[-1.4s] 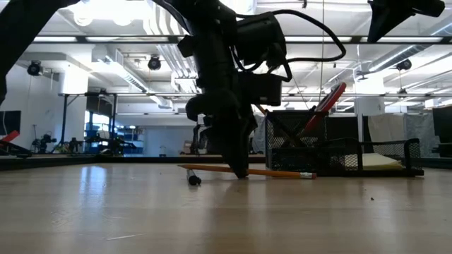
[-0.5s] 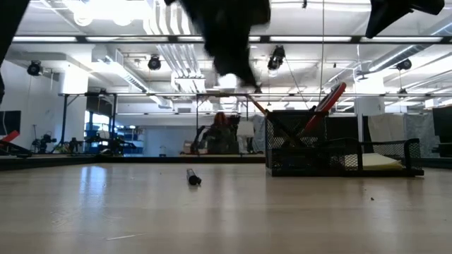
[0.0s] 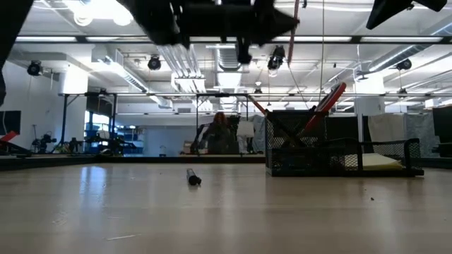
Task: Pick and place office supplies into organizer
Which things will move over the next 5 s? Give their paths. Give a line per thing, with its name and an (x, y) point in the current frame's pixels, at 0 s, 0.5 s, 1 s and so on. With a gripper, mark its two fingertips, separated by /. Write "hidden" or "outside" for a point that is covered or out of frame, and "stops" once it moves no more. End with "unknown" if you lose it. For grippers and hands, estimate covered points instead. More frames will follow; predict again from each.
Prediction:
orange pencil with eraser: (293, 30) (278, 49) (262, 69) (246, 88) (174, 135) (111, 172) (95, 173) (91, 172) (88, 172) (112, 162) (155, 147)
black mesh desk organizer: (338, 148) (327, 148) (316, 147) (306, 147) stops
robot's left gripper: (297, 17)/(297, 17) (300, 74)/(301, 74) (298, 100)/(304, 98) (286, 54)/(294, 48) (210, 69)/(216, 62) (202, 77)/(206, 71) (96, 124)/(80, 123) (102, 162)/(87, 164) (99, 183)/(83, 185) (86, 197)/(84, 197) (164, 154)/(163, 154)
robot's right gripper: (369, 29)/(369, 29) (370, 30)/(370, 30) (370, 30)/(370, 30) (373, 28)/(373, 28) (377, 27)/(377, 27) (376, 30)/(376, 30) (380, 41)/(380, 41) (384, 51)/(384, 51) stops

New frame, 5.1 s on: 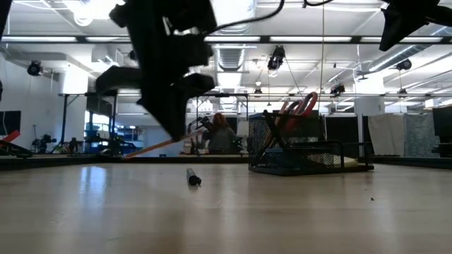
orange pencil with eraser: (163, 144) (202, 127) (241, 111) (280, 94) (274, 117) (272, 126) stops
black pen: (193, 177) (193, 177) (193, 177) (193, 177) (193, 177) (193, 177) (193, 177) (193, 177) (188, 178) (252, 176) (317, 174)
robot's left gripper: (178, 143)/(178, 143) (257, 74)/(257, 74) (283, 24)/(283, 24) (287, 71)/(287, 71) (282, 100)/(283, 100) (263, 95)/(273, 90) (196, 105)/(172, 112) (212, 153)/(184, 162) (195, 181)/(184, 184) (206, 161)/(205, 161) (274, 23)/(274, 23)

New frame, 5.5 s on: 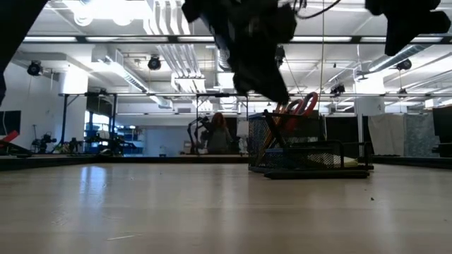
black pen: (317, 174) (317, 174) (317, 174) (317, 174) (317, 174) (317, 174) (319, 171) (328, 176) (322, 172) (324, 175) (328, 179)
robot's left gripper: (286, 99)/(287, 97) (277, 146)/(278, 146) (275, 156)/(275, 156) (272, 153)/(272, 153) (268, 158)/(268, 158) (264, 159)/(264, 159) (268, 173)/(268, 173) (271, 163)/(271, 163) (269, 167)/(269, 167) (269, 179)/(269, 179) (274, 149)/(274, 149)
robot's right gripper: (390, 55)/(391, 56) (404, 87)/(406, 87) (397, 86)/(400, 87) (399, 90)/(403, 90) (399, 90)/(402, 91) (397, 91)/(400, 91) (397, 92)/(400, 92) (400, 92)/(403, 92) (401, 92)/(404, 93) (404, 93)/(407, 93) (440, 82)/(443, 83)

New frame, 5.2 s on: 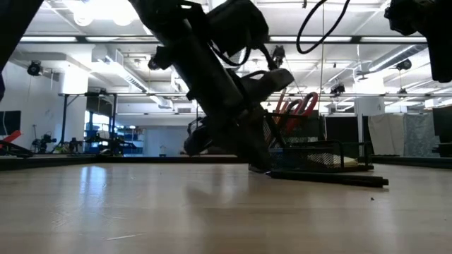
black pen: (328, 179) (327, 178) (327, 178) (326, 178) (327, 177) (323, 177) (321, 178) (321, 178) (320, 178) (316, 165) (307, 126)
robot's left gripper: (268, 168)/(268, 168) (268, 169)/(268, 169) (271, 169)/(271, 169) (273, 165)/(273, 165) (273, 168)/(273, 168) (273, 177)/(273, 177) (277, 179)/(277, 179) (254, 176)/(254, 176) (178, 82)/(178, 82) (161, 48)/(161, 48) (156, 43)/(156, 43)
robot's right gripper: (443, 81)/(446, 82) (440, 81)/(444, 82) (435, 81)/(439, 82) (434, 81)/(438, 82) (433, 82)/(437, 83) (433, 83)/(437, 84) (440, 35)/(442, 39) (391, 112)/(399, 121) (333, 178)/(351, 177) (318, 196)/(326, 194) (321, 93)/(321, 93)

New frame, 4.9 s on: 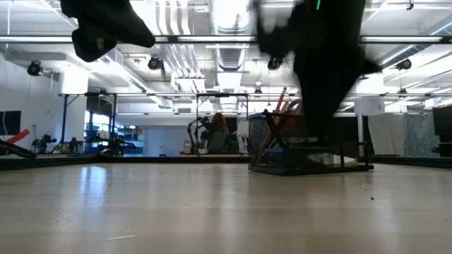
black pen: (308, 140) (302, 73) (272, 66) (298, 93) (297, 104) (293, 113) (290, 121) (287, 130) stops
robot's left gripper: (154, 43)/(154, 43) (156, 45)/(156, 45) (138, 41)/(138, 41) (135, 52)/(135, 52) (138, 57)/(138, 57) (139, 58)/(139, 58) (138, 59)/(138, 59) (152, 37)/(152, 37) outside outside outside
robot's right gripper: (315, 145)/(316, 145) (330, 62)/(330, 62) (290, 61)/(289, 60) (310, 70)/(308, 69) (314, 81)/(313, 81) (305, 98)/(303, 97) (290, 92)/(276, 82) outside outside outside outside

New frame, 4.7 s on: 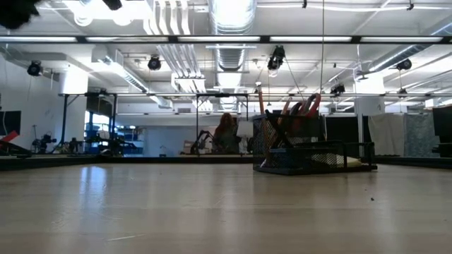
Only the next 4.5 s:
robot's left gripper: outside (147, 3)/(147, 3) (131, 46)/(131, 46) (125, 88)/(125, 88) (127, 94)/(127, 94) stops
robot's right gripper: outside outside outside/(349, 11) (347, 66)/(343, 84) (345, 82)/(343, 99) stops

